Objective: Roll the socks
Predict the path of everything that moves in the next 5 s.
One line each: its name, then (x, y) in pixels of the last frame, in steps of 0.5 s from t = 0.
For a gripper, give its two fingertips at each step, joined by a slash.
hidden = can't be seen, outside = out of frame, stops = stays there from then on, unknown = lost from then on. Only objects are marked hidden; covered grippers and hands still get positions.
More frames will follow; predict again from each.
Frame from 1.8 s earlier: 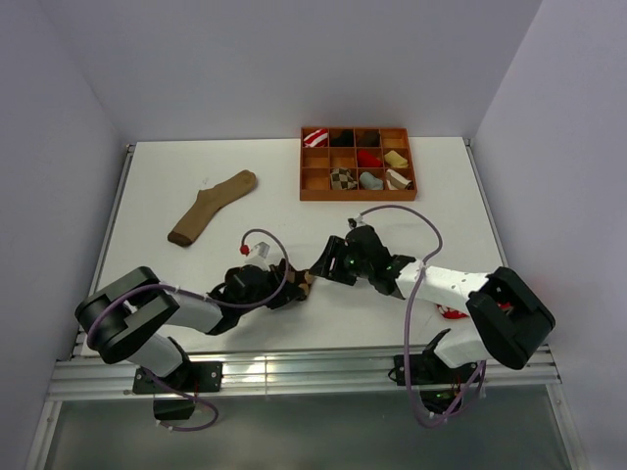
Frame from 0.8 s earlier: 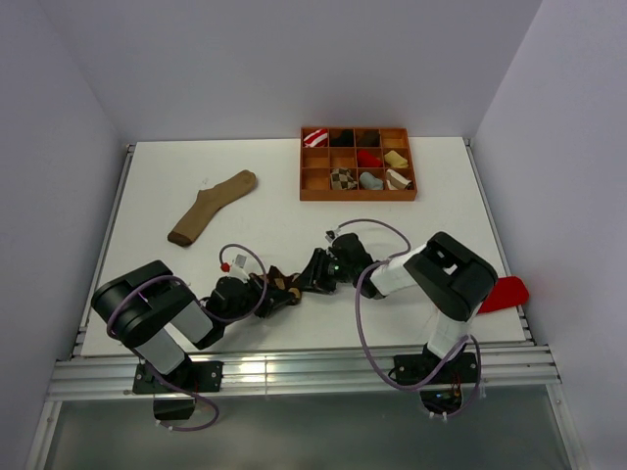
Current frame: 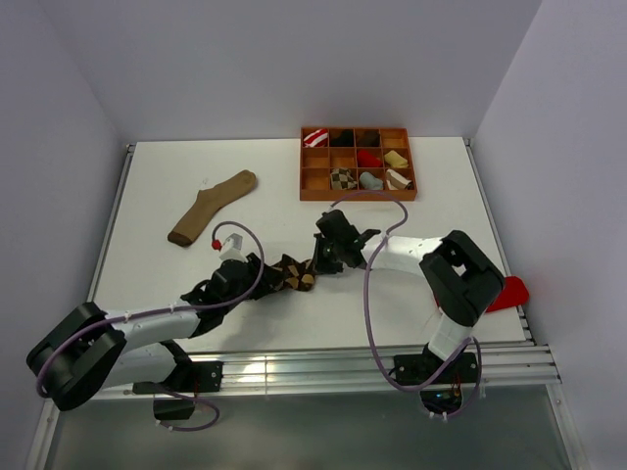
brown argyle sock: (283, 275) (285, 276) (287, 276) (281, 278) (280, 278) (281, 279) (281, 280) (280, 279) (281, 278) (287, 274) (298, 270)
robot's left gripper: (278, 277)/(284, 274) (276, 279)/(287, 276) (298, 281)/(312, 281) (306, 274)/(320, 274) (312, 274)/(319, 273) (314, 276)/(316, 276) (305, 278)/(306, 277) (298, 281)/(299, 280) (294, 284)/(295, 283) (298, 274)/(305, 269) (286, 272)/(301, 271)
robot's right gripper: (312, 271)/(312, 271) (319, 269)/(319, 269) (318, 269)/(318, 269) (317, 271)/(317, 271) (317, 272)/(317, 272) (316, 272)/(316, 272) (309, 265)/(321, 267) (302, 273)/(315, 276) (296, 276)/(301, 278) (310, 268)/(310, 268) (324, 262)/(325, 262)

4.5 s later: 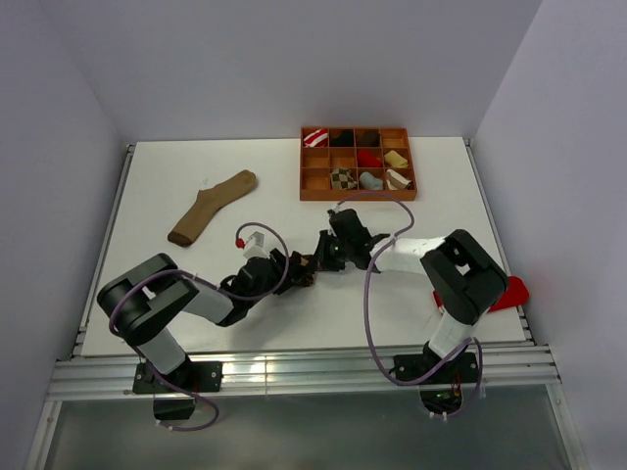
robot's left gripper: (297, 274)/(306, 268) (287, 273)/(302, 272) (308, 273)/(324, 275) (321, 269)/(333, 270) (320, 273)/(320, 273) (312, 272)/(312, 272) (308, 275)/(308, 275) (307, 275)/(309, 274) (286, 269)/(297, 265) (285, 263)/(288, 262) (280, 257)/(288, 255)
robot's right gripper: (311, 267)/(311, 267) (324, 262)/(325, 262) (325, 263)/(326, 263) (326, 264)/(327, 264) (321, 266)/(328, 267) (325, 263)/(337, 267) (309, 266)/(319, 270) (310, 267)/(310, 267) (310, 264)/(311, 264) (312, 266)/(314, 265) (307, 266)/(309, 265)

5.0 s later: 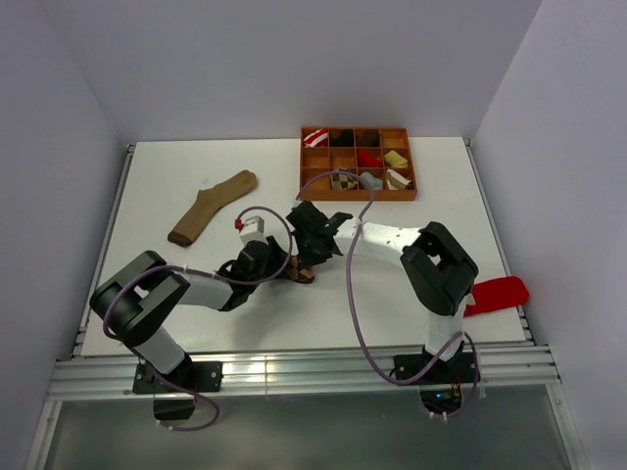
brown argyle sock: (290, 273) (289, 276) (288, 277) (290, 280) (296, 277) (299, 276) (302, 275) (291, 261) (261, 257) (287, 277) (300, 279)
robot's left gripper: (279, 257)/(288, 255) (274, 268)/(287, 266) (260, 274)/(273, 269) (265, 275)/(277, 271) (255, 276)/(260, 273) (269, 281)/(278, 278) (300, 269)/(312, 269) (248, 260)/(257, 256) (223, 260)/(232, 254) (257, 265)/(266, 262) (278, 278)/(281, 277)
robot's right gripper: (307, 266)/(309, 265) (308, 268)/(310, 267) (303, 269)/(305, 269) (307, 274)/(309, 274) (318, 273)/(320, 273) (318, 272)/(320, 272) (322, 270)/(324, 270) (300, 243)/(302, 244) (264, 236)/(266, 236) (309, 268)/(311, 269) (321, 271)/(323, 272)

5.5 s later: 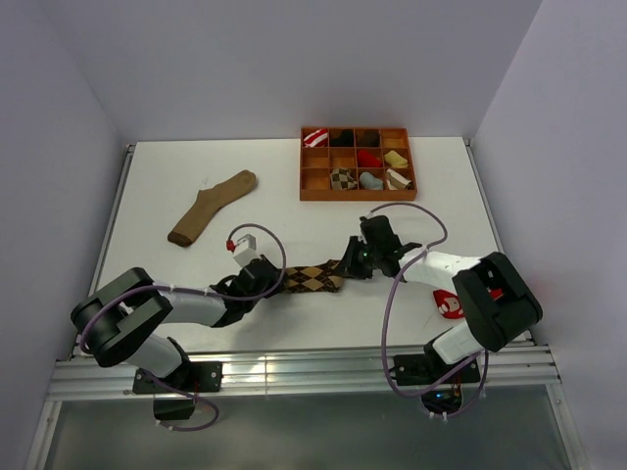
robot's left gripper: (284, 275)/(286, 274) (303, 267)/(317, 265) (325, 275)/(340, 278) (335, 276)/(336, 276) (320, 284)/(320, 284) (313, 286)/(313, 286) (304, 288)/(310, 283) (286, 273)/(289, 271) (293, 265)/(296, 264) (286, 266)/(296, 263) (304, 279)/(319, 278)
robot's right gripper: (336, 273)/(338, 273) (336, 270)/(338, 270) (335, 270)/(337, 270) (335, 270)/(337, 270) (325, 267)/(342, 270) (313, 277)/(327, 279) (314, 277)/(314, 277) (323, 272)/(325, 271) (325, 270)/(329, 269) (320, 270)/(323, 269) (319, 270)/(323, 269)

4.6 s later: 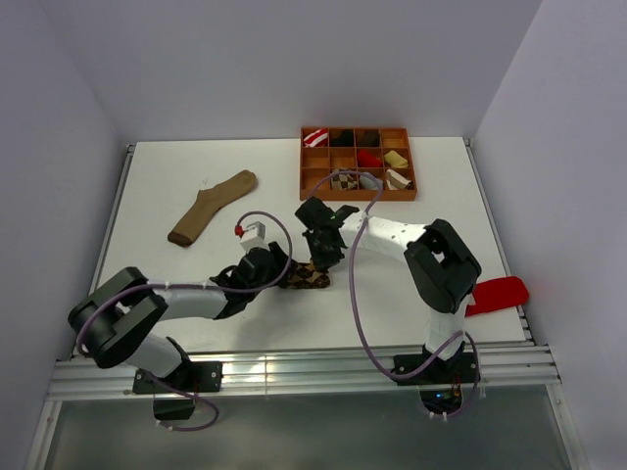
robot's left gripper: (285, 266)/(297, 263) (307, 279)/(322, 278) (314, 277)/(328, 275) (318, 280)/(318, 280) (301, 283)/(301, 283) (298, 281)/(298, 281) (298, 280)/(298, 280) (291, 283)/(299, 276) (276, 285)/(290, 281) (290, 275)/(310, 272) (304, 276)/(306, 275)
robot's right gripper: (320, 270)/(324, 269) (319, 270)/(323, 269) (319, 270)/(323, 269) (308, 273)/(324, 271) (298, 259)/(320, 261) (298, 279)/(315, 282) (296, 270)/(308, 274) (301, 270)/(301, 270) stops

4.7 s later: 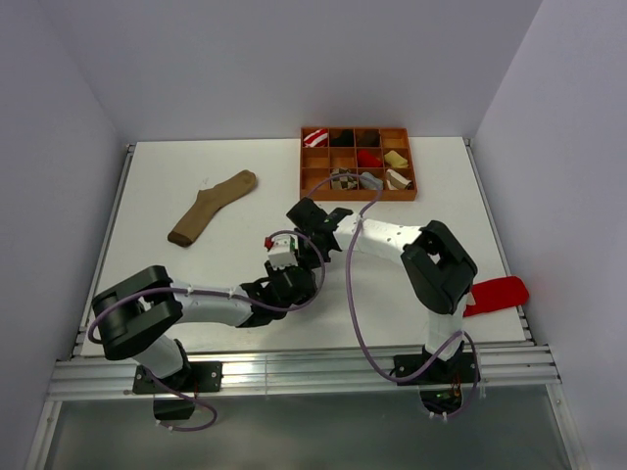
robot's left gripper: (294, 276)/(313, 273) (302, 277)/(304, 276) (292, 279)/(293, 278) (286, 281)/(287, 281) (288, 282)/(289, 281) (278, 285)/(289, 276) (281, 277)/(297, 272) (284, 274)/(301, 271) (286, 271)/(301, 269) (290, 273)/(293, 272) (280, 278)/(283, 276)
robot's right gripper: (304, 269)/(306, 269) (302, 269)/(305, 269) (297, 269)/(315, 273) (289, 269)/(305, 272) (287, 272)/(292, 273) (292, 267)/(292, 268) (293, 265)/(295, 265) (295, 264)/(297, 263) (294, 264)/(296, 264) (290, 266)/(296, 266) (288, 270)/(301, 273)

